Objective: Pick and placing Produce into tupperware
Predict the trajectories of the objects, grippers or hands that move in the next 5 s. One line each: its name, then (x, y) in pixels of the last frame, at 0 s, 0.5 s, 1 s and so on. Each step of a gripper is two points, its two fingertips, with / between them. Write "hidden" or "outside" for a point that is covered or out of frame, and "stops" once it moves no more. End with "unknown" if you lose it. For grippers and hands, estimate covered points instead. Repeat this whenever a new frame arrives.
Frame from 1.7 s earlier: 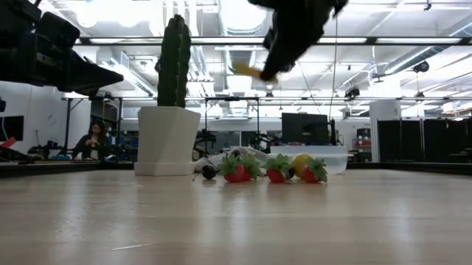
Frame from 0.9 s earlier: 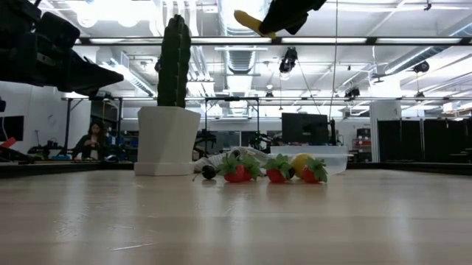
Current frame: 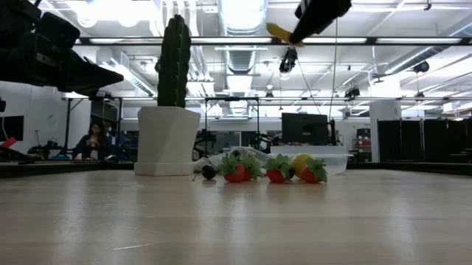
small yellow banana-shaped produce: (284, 35) (294, 71) (303, 105) (308, 135) (313, 151) (313, 155) (313, 160) (313, 162) (313, 162) (312, 164) hidden
robot's right gripper: (292, 45)/(292, 45) (305, 84)/(305, 84) (307, 110)/(307, 110) (313, 140)/(313, 140) (317, 154)/(317, 154) (313, 160)/(313, 160) (313, 160)/(313, 160) (313, 160)/(313, 160) (312, 160)/(313, 160) (312, 161)/(313, 160) (312, 155)/(313, 154)

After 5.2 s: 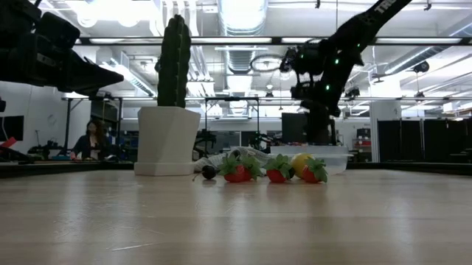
robot's right gripper: (307, 140)/(309, 140) (295, 75)/(295, 76) (305, 19)/(303, 22) (306, 26)/(303, 28) (314, 82)/(310, 83) (313, 116)/(313, 118) (327, 122)/(331, 128) (321, 144)/(329, 152) (323, 160)/(330, 165) (319, 162)/(326, 166) (318, 163)/(324, 167)

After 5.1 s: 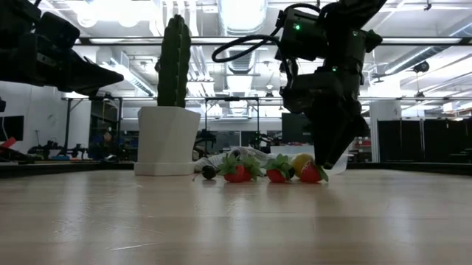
red strawberry: (313, 172) (313, 172) (313, 172) (312, 172) (309, 165) (292, 126) (276, 90) (265, 64) (263, 56) (265, 60) (267, 63)
robot's right gripper: (321, 165)/(326, 168) (322, 166)/(327, 169) (323, 167)/(327, 169) (327, 168)/(327, 169) (327, 168)/(327, 168) (323, 155)/(323, 155) (288, 82)/(288, 82) (274, 52)/(274, 52) (273, 59)/(273, 59) (273, 59)/(273, 59) (274, 65)/(274, 65)

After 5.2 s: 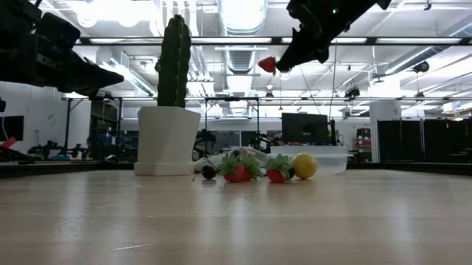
red strawberry: (268, 65) (285, 88) (292, 113) (295, 140) (297, 151) (296, 154) (296, 155) (296, 155) hidden hidden hidden
robot's right gripper: (278, 69)/(278, 69) (295, 91)/(295, 91) (303, 113)/(303, 113) (304, 141)/(304, 141) (302, 155)/(302, 155) (300, 154)/(300, 154) (300, 154)/(300, 154) (300, 154)/(300, 154) (300, 153)/(300, 153) (299, 154)/(300, 153) (294, 137)/(296, 136)

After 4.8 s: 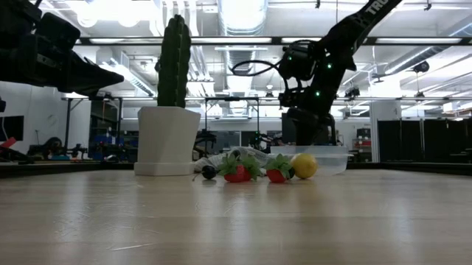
robot's left gripper: (119, 83)/(119, 83) (119, 84)/(119, 84) (119, 84)/(119, 84) (119, 84)/(119, 84) (119, 85)/(119, 85) (119, 85)/(119, 85) (119, 85)/(119, 85) (114, 21)/(114, 21) (122, 65)/(122, 65) (126, 78)/(126, 78) (126, 78)/(126, 78)
robot's right gripper: (298, 151)/(300, 151) (284, 91)/(287, 93) outside (305, 17)/(299, 20) (307, 55)/(298, 59) (301, 77)/(291, 83) (300, 89)/(292, 92) (300, 87)/(292, 91) (299, 87)/(293, 91) (293, 89)/(293, 93) (298, 139)/(307, 140)

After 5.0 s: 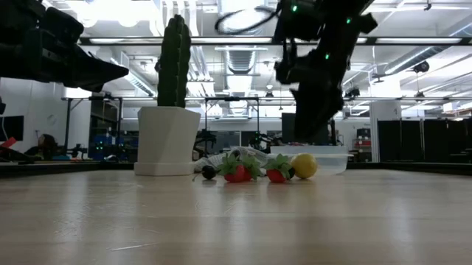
yellow lemon: (303, 166) (303, 166) (303, 166) (306, 166) (311, 166) (312, 166) (310, 166) (310, 166) (289, 109) (267, 53) (270, 52)
robot's right gripper: (298, 139)/(307, 140) (285, 140)/(301, 143) (290, 151)/(306, 153) (301, 167)/(317, 166) (302, 175)/(317, 172) (299, 174)/(311, 172) (304, 175)/(313, 174) (306, 174)/(314, 173) (285, 130)/(293, 134) (246, 21)/(247, 37) (265, 57)/(270, 66)

